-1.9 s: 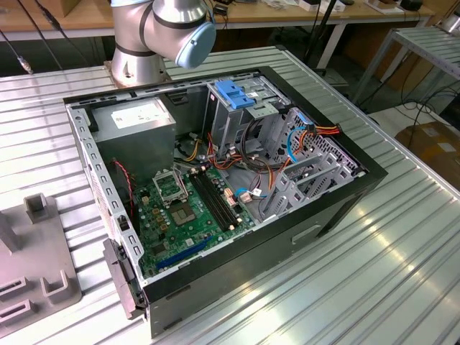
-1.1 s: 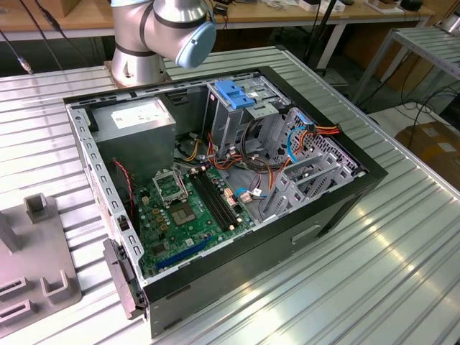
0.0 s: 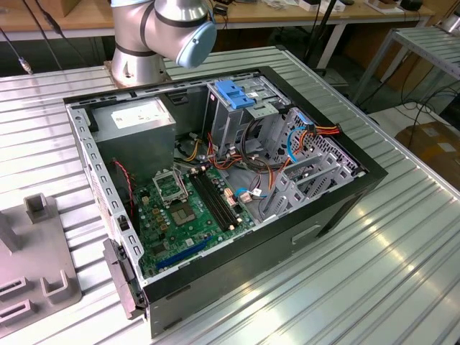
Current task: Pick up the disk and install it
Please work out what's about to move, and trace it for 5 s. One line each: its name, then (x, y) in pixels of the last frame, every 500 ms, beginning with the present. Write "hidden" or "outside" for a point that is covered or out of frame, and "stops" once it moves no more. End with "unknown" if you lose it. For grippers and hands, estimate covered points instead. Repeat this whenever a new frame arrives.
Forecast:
hard disk in blue caddy: hidden hidden hidden hidden hidden hidden hidden hidden (3, 109) (6, 101) (9, 91)

